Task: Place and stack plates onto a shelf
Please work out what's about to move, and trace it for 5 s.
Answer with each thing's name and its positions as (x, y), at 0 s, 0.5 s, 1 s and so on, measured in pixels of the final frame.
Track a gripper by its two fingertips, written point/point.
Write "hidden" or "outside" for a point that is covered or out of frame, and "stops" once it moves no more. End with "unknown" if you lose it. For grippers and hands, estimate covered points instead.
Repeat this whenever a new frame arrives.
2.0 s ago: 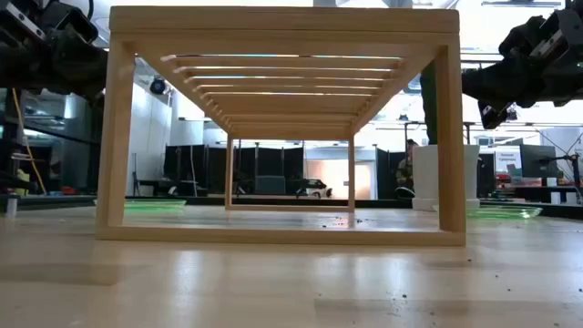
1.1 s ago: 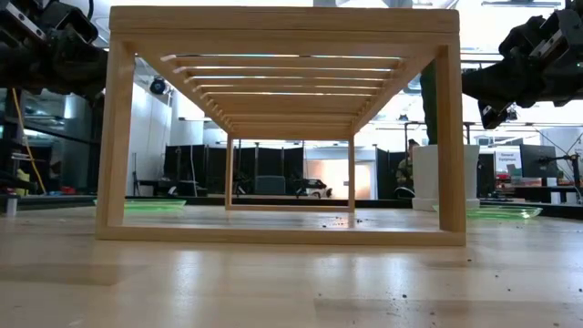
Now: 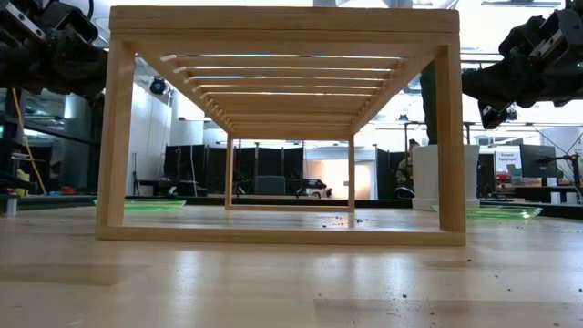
translucent green plate: (487, 211) (487, 211) (487, 211) (487, 211) (487, 211) (487, 211) (484, 211) (478, 211) (472, 201) (463, 175) (461, 125)
right gripper: (437, 82)/(444, 82) (445, 51)/(450, 48) (452, 20)/(457, 15) (469, 66)/(483, 65) (489, 131)/(513, 137) (508, 197)/(544, 209) (498, 209)/(525, 221) (506, 212)/(523, 219) (513, 197)/(521, 200) (502, 152)/(509, 152) (494, 95)/(499, 95)

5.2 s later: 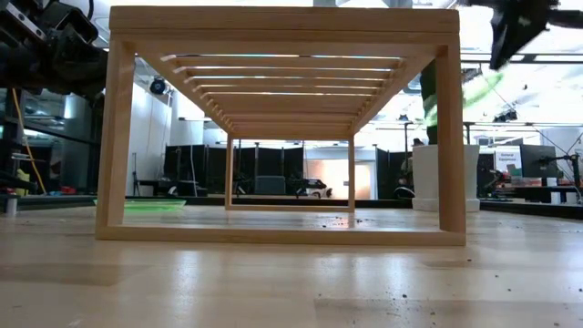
right gripper: (491, 69)/(496, 70) (421, 38)/(426, 38) (362, 46)/(367, 46) (340, 68)/(344, 69) (332, 84)/(336, 86) (328, 94)/(332, 97) (327, 94)/(335, 98) (326, 91)/(346, 97) (337, 77)/(366, 80) (363, 47)/(395, 45) (376, 32)/(408, 28)

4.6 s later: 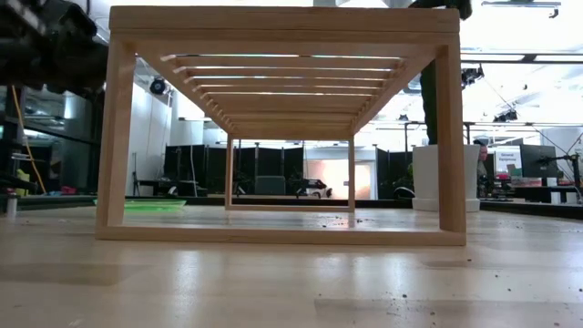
right gripper: (369, 41)/(401, 38) (378, 29)/(410, 26) (380, 30)/(411, 26) (381, 30)/(413, 27) stops

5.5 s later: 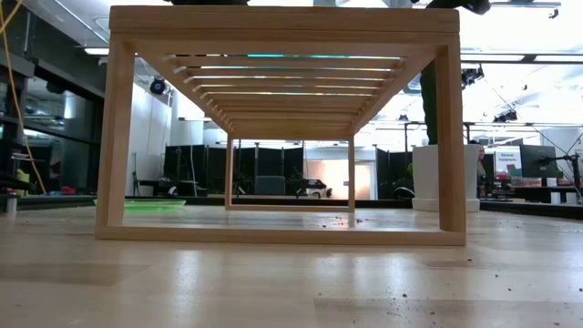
translucent green plate: (140, 204) (140, 204) (140, 204) (140, 204) (140, 204) (140, 204) (140, 204) (142, 204) (141, 204) (155, 143) hidden
left gripper: (223, 51)/(226, 55) (209, 52)/(229, 51) (188, 44)/(223, 40) (157, 41)/(199, 35) (102, 89)/(155, 85) (47, 159)/(104, 156) (23, 203)/(80, 202) (62, 207)/(95, 207) (100, 205)/(104, 203) (111, 155)/(115, 152) (164, 123)/(167, 121)

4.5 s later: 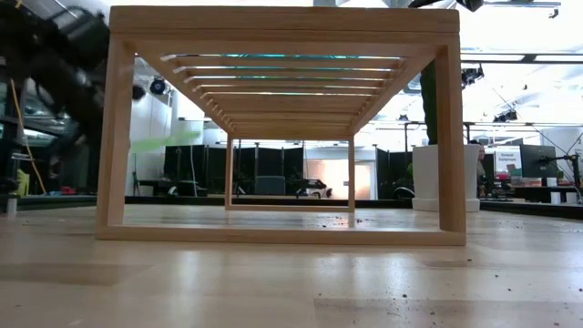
left gripper: (111, 155)/(115, 152) (164, 123)/(167, 121) (216, 92)/(219, 89) (248, 79)/(251, 77) (247, 90)/(251, 87) (239, 90)/(255, 85) (217, 77)/(257, 69) (200, 50)/(241, 44) (188, 39)/(225, 34) (176, 28)/(208, 25) (173, 26)/(205, 23)

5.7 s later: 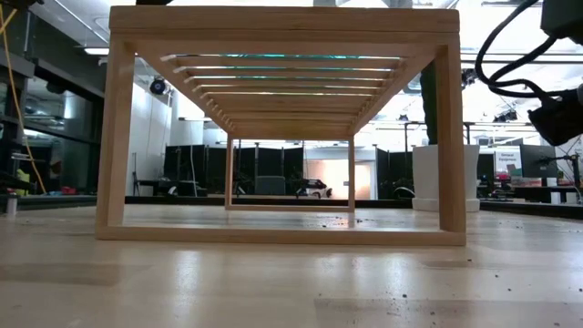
translucent teal plate: hidden hidden hidden hidden hidden hidden hidden (282, 20) (286, 36) (288, 51) (288, 56)
right gripper: outside outside outside outside outside outside outside (344, 24)/(348, 27) (347, 37)/(351, 40) (348, 48)/(356, 52) (346, 50)/(359, 56)

